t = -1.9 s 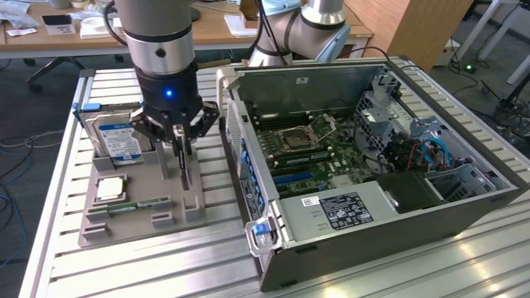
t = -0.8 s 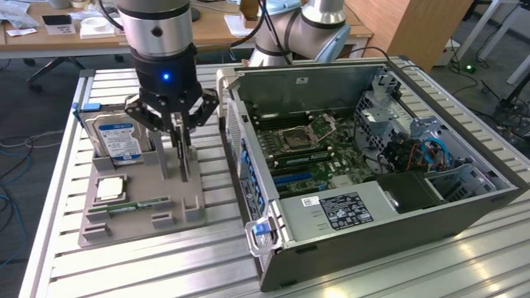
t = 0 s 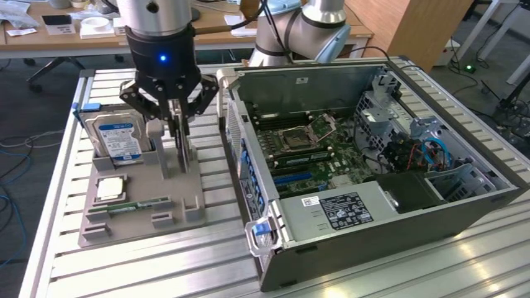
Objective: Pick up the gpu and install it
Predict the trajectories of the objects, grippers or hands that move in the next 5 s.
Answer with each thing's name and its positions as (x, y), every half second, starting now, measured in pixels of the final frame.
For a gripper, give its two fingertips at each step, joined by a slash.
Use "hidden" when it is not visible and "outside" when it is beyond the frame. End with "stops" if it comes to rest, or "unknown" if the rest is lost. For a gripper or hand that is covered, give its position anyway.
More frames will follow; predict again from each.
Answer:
graphics card: (180, 137) (178, 129) (177, 121) (176, 112) (174, 101) (174, 96) (173, 93) (173, 92) (175, 91) (179, 91) (189, 90)
gripper: (185, 132)/(175, 134) (184, 126)/(173, 127) (183, 119)/(172, 120) (182, 111)/(171, 112) (180, 98)/(168, 99) (180, 95)/(168, 96) (179, 91)/(167, 92) (179, 91)/(167, 92) (180, 91)/(168, 92) (186, 90)/(174, 91) (194, 89)/(182, 90)

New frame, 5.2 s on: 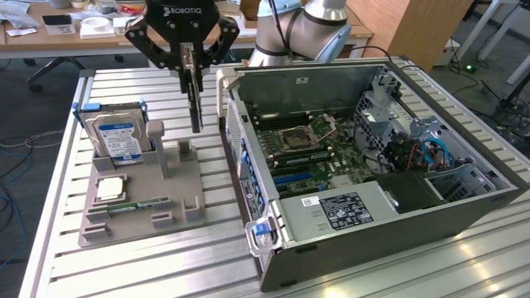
graphics card: (193, 90) (202, 89) (210, 89) (218, 88) (226, 87) (234, 87) (244, 87) (254, 86) (263, 85) (273, 85) (282, 84)
gripper: (198, 89)/(186, 90) (206, 89)/(195, 89) (213, 88)/(201, 89) (219, 87)/(208, 88) (226, 87)/(215, 88) (234, 86)/(223, 87) (243, 85)/(232, 86) (253, 84)/(242, 85) (262, 84)/(252, 84) (271, 83)/(261, 84) (280, 82)/(270, 83)

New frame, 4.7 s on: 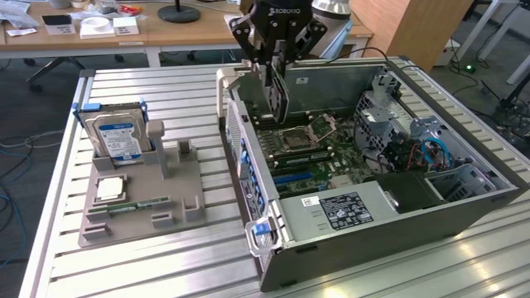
graphics card: (277, 84) (285, 83) (294, 82) (302, 82) (309, 81) (317, 80) (325, 79) (333, 78) (341, 77) (347, 77) (350, 77)
gripper: (275, 83)/(265, 83) (284, 82)/(274, 82) (293, 81)/(283, 82) (301, 80)/(292, 81) (309, 79)/(300, 80) (317, 78)/(307, 79) (324, 78)/(315, 78) (332, 77)/(323, 77) (340, 76)/(331, 77) (347, 75)/(338, 76) (353, 75)/(344, 75)

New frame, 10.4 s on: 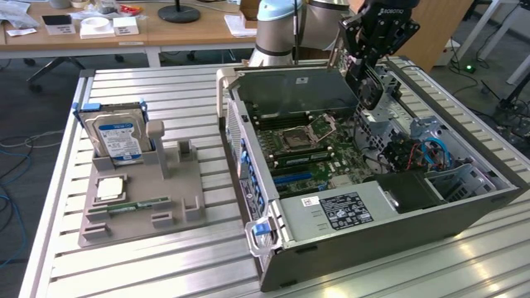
graphics card: (362, 75) (362, 75) (363, 75) (364, 74) (366, 74) (370, 74) (372, 74) stops
gripper: (364, 74)/(355, 74) (364, 74)/(355, 74) (366, 74)/(357, 74) (366, 74)/(358, 74) (368, 73)/(359, 74) (371, 73)/(363, 74) (375, 73)/(367, 73) stops

